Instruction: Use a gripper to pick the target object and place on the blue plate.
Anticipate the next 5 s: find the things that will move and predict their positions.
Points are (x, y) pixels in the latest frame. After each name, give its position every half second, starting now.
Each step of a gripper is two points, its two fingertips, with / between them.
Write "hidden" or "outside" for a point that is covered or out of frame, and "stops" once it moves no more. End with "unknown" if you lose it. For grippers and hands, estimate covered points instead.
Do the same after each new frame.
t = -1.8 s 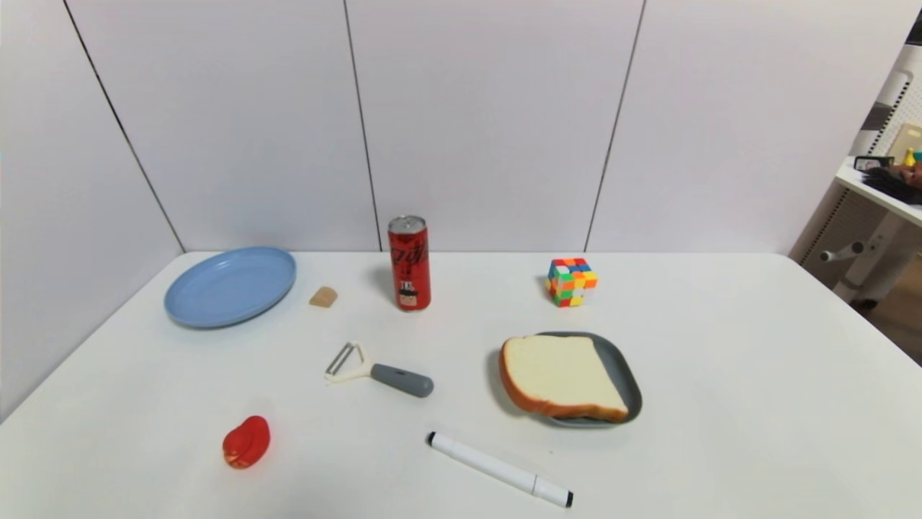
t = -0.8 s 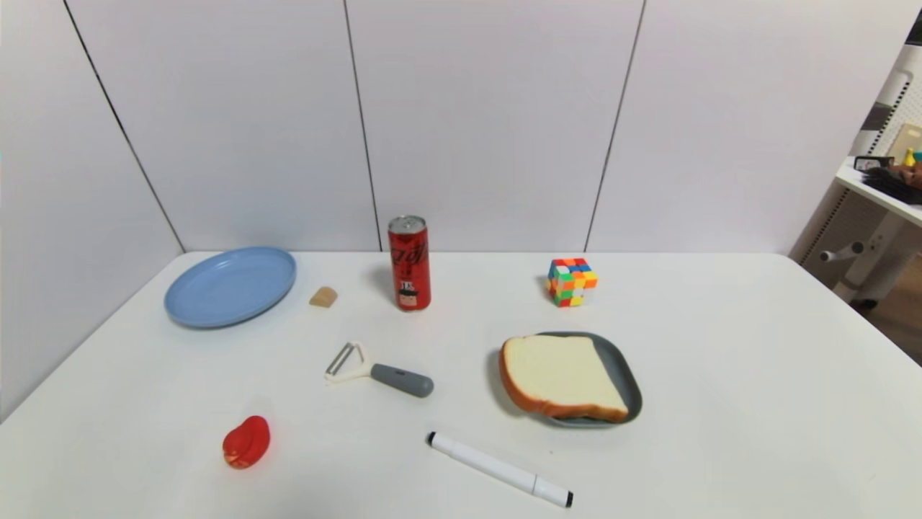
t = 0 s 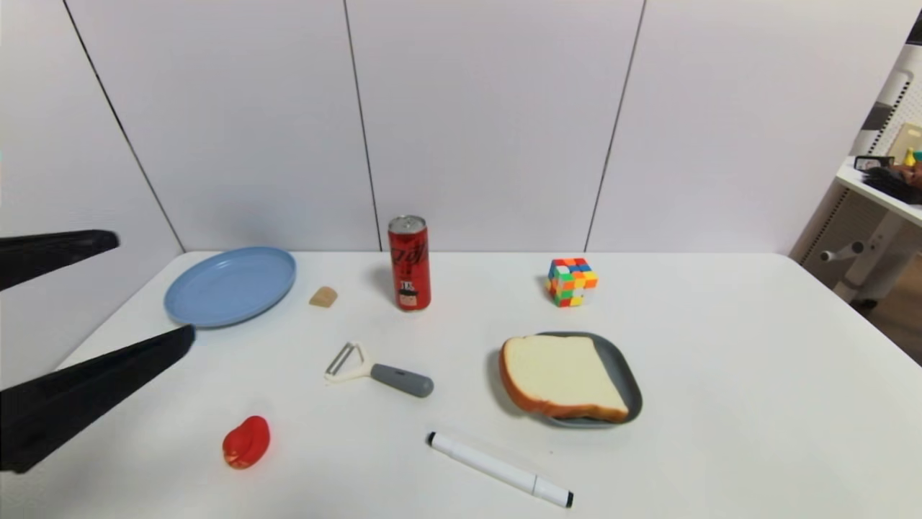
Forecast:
slice of white bread: (562, 378) (562, 378) (562, 378) (562, 378) (562, 378) (562, 378) (562, 378) (562, 378) (562, 377) (560, 362) (525, 310)
robot's left gripper: (90, 223)/(162, 315) (363, 198)/(435, 268) (455, 259)/(532, 281) (452, 303)/(518, 295) (456, 326)/(515, 318) (468, 354)/(525, 348) (481, 359)/(539, 356) (498, 361)/(556, 359) (513, 362)/(539, 361) (526, 352)/(533, 352) (511, 294)/(519, 294)

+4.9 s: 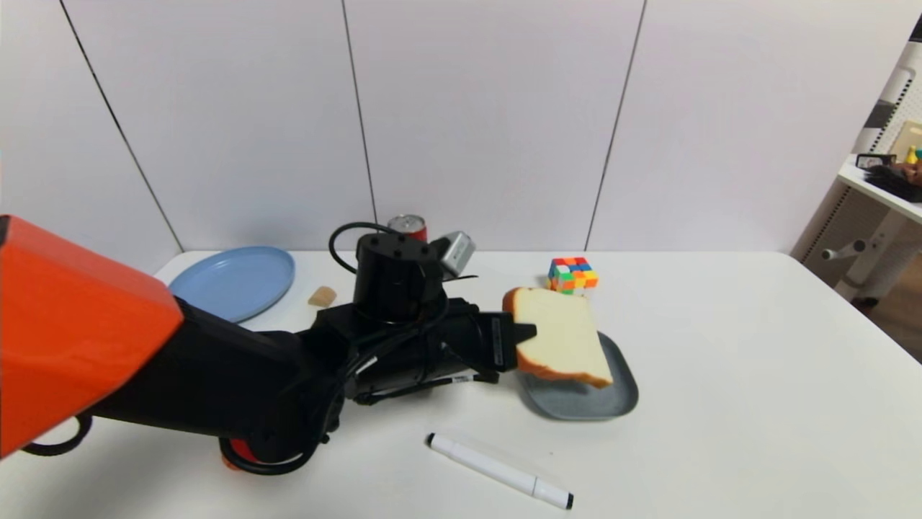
slice of white bread: (556, 336) (434, 242) (233, 193) (205, 235) (214, 256) (212, 251) (222, 261) stops
robot's left gripper: (523, 318)/(531, 318) (404, 227)/(411, 226) (193, 183)/(202, 182) (169, 229)/(177, 227) (175, 239)/(204, 230) (146, 195)/(197, 183) (35, 97)/(118, 104) outside/(14, 266) outside/(84, 514) outside outside

